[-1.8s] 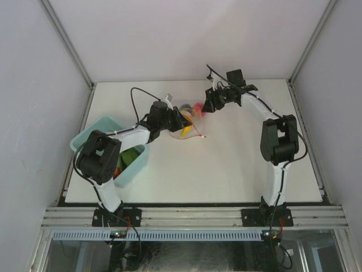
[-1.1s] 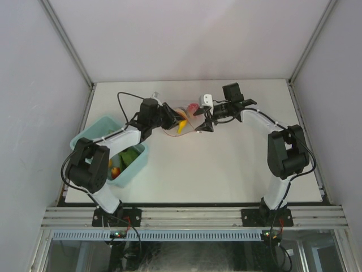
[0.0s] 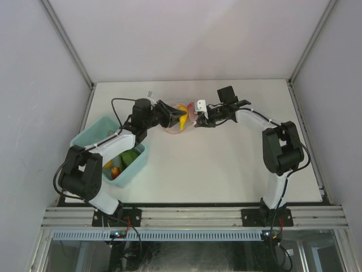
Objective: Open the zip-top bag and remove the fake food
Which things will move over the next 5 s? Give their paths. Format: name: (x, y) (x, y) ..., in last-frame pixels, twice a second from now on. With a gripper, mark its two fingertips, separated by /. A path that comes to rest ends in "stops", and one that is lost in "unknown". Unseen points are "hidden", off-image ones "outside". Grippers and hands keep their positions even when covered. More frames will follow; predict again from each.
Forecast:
clear zip-top bag with red zipper: (180, 115) (179, 109) stops
yellow banana: (182, 117) (174, 122) (152, 124) (136, 129) (119, 134) (112, 135) stops
robot's left gripper: (184, 116)/(185, 113) (177, 123)/(178, 121) (156, 126)/(158, 125) (129, 137)/(133, 135) (120, 145)/(124, 142) (121, 142)/(125, 139) (110, 143)/(127, 134) (112, 140)/(129, 131) (138, 124)/(154, 117) (163, 119)/(174, 116) (165, 114)/(175, 111)
robot's right gripper: (194, 125)/(194, 124) (195, 121)/(195, 120) stops

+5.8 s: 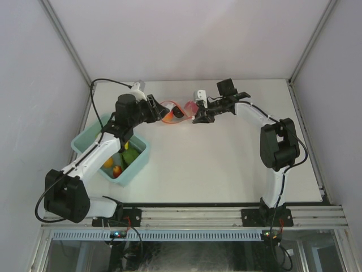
clear zip-top bag with red zipper: (179, 109) (178, 115) (178, 121) (177, 122) (178, 123) (179, 127) (181, 133) (184, 137) (185, 137) (186, 138) (188, 139)
red apple: (191, 108) (190, 113) (190, 116) (190, 116) (191, 116) (190, 121) (191, 129) (193, 136) (197, 135) (197, 137) (200, 142)
orange peach: (168, 116) (167, 122) (167, 126) (168, 127) hidden hidden hidden (175, 124) (175, 125) (176, 125) (181, 126)
dark plum: (178, 112) (177, 118) (176, 120) (177, 119) (177, 119) (178, 118) (181, 121) (186, 126) (186, 126) (188, 127) (192, 129)
robot's left gripper: (163, 111)/(168, 110) (165, 117)/(166, 117) (168, 125)/(169, 124) (170, 123)/(172, 122) (179, 131)/(181, 131) (179, 133)/(182, 133) (180, 135)/(185, 135) (175, 134)/(175, 134) (174, 143)/(174, 143) (179, 147)/(180, 147) (182, 146)/(187, 146)
robot's right gripper: (192, 122)/(192, 121) (192, 126)/(191, 125) (195, 131)/(193, 123) (195, 104)/(200, 96) (183, 98)/(192, 94) (187, 115)/(195, 113) (195, 130)/(197, 130) (196, 120)/(203, 118) (189, 124)/(198, 122) (194, 127)/(197, 127) (199, 132)/(200, 132)

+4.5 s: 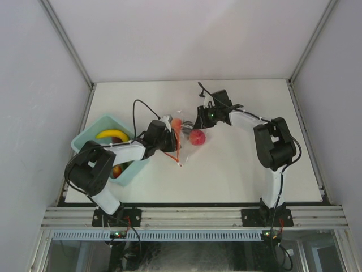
clear zip-top bag with red zipper: (186, 138) (188, 139) (193, 141) (197, 143) (200, 145) (201, 147) (202, 150) (204, 150) (205, 149) stops
red apple: (197, 138) (201, 143) (204, 147) (207, 151) (209, 154) (209, 155) (210, 156) (211, 155) (209, 153) (205, 150) (203, 149)
orange peach: (176, 125) (181, 126) (185, 129) (188, 132) (191, 134) hidden hidden hidden hidden hidden hidden
dark plum: (188, 128) (193, 129) (197, 132) (201, 135) (204, 137) (204, 138) (205, 139) (210, 140) (213, 140) stops
robot's left gripper: (179, 147)/(181, 147) (183, 146)/(188, 146) (194, 145)/(199, 145) (198, 144)/(203, 144) (199, 148)/(204, 150) (201, 154)/(206, 157) (204, 153)/(209, 160) (205, 150)/(212, 160) (206, 148)/(216, 160) (206, 151)/(215, 159) (203, 150)/(211, 158)
robot's right gripper: (195, 128)/(197, 127) (199, 133)/(200, 133) (199, 138)/(200, 138) (202, 138)/(207, 138) (211, 148)/(214, 148) (213, 146)/(214, 146) (219, 149)/(222, 150) (219, 158)/(221, 159) (216, 157)/(217, 158) (216, 154)/(218, 154) (219, 143)/(229, 143)

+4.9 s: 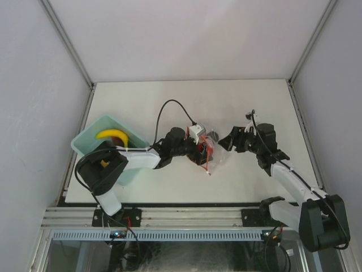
clear zip-top bag with red zipper: (208, 150) (205, 149) (200, 149) (196, 146) (194, 144) (193, 143) stops
red apple: (204, 149) (197, 148) (189, 146) (181, 143) (179, 142) (179, 142) (163, 137) (136, 135) (114, 140) (118, 158) (126, 162)
dark plum: (213, 137) (209, 136) (200, 138) (194, 139) stops
robot's left gripper: (204, 149)/(212, 157) (198, 149)/(207, 158) (188, 152)/(198, 160) (178, 148)/(190, 153) (179, 148)/(191, 152) (179, 147)/(191, 151) (161, 138)/(173, 141) (132, 138)/(146, 135) (113, 146)/(127, 138) (101, 149)/(118, 137) (100, 148)/(117, 137)
robot's right gripper: (219, 142)/(229, 142) (216, 146)/(225, 145) (216, 144)/(224, 142) (204, 158)/(211, 148) (195, 175)/(200, 157) (196, 157)/(197, 155) (198, 153)/(199, 152) stops

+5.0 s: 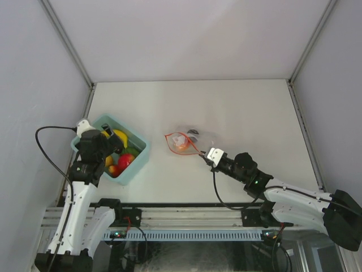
clear zip-top bag with red zipper: (191, 141) (191, 141) (191, 141) (192, 141) (193, 141) (196, 143) (204, 148) (207, 155) (208, 159) (208, 158) (210, 153)
orange peach: (182, 145) (182, 145) (183, 145) (183, 145) (184, 146) (188, 147) (193, 150) (194, 151) (194, 151) (195, 153) (201, 150)
dark plum: (193, 136) (193, 136) (193, 136) (193, 136) (194, 136) (198, 138) (203, 141) hidden hidden hidden hidden
robot's left gripper: (100, 148)/(117, 137) (100, 147)/(117, 137) (105, 150)/(122, 141) (124, 146)/(137, 140) (144, 142)/(153, 140) (160, 144)/(168, 142) (168, 148)/(175, 146) (171, 151)/(179, 150) (170, 154)/(177, 152) (180, 161)/(187, 159) (195, 140)/(195, 140)
robot's right gripper: (200, 153)/(200, 152) (200, 153)/(201, 152) (201, 153)/(201, 152) (201, 153)/(202, 152) (202, 153)/(203, 152) (208, 153)/(209, 152) (216, 155)/(217, 154) (206, 161)/(217, 146) (191, 162)/(202, 148) (199, 156)/(200, 154) (209, 142)/(209, 142)

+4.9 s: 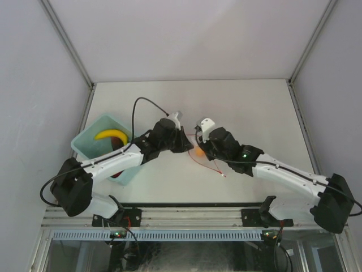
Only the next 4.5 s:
clear zip-top bag with red zipper: (210, 154) (212, 146) (207, 151) (206, 153) (205, 153) (206, 154) (205, 153) (202, 153) (200, 151) (198, 149)
orange peach: (200, 151) (215, 142) (211, 144) (203, 147) (203, 145) (205, 142) (205, 142) (204, 142) (202, 142) (200, 142)
dark plum: hidden (230, 153) hidden hidden hidden (220, 152) (220, 151) (217, 154) (214, 156) (211, 159)
robot's left gripper: (193, 147)/(193, 147) (197, 126)/(197, 126) (173, 138)/(183, 140) (179, 143)/(181, 143) (195, 153)/(196, 153) (191, 151)/(194, 152) (194, 151)/(196, 152) (192, 156)/(197, 158) (187, 151)/(197, 153) (188, 144)/(199, 149)
robot's right gripper: (203, 147)/(204, 146) (223, 131)/(223, 131) (207, 147)/(207, 147) (203, 147)/(203, 146) (201, 148)/(202, 147) (205, 143)/(212, 139) (208, 132)/(216, 130) (204, 135)/(209, 135) (207, 137)/(208, 137) (206, 144)/(207, 144)

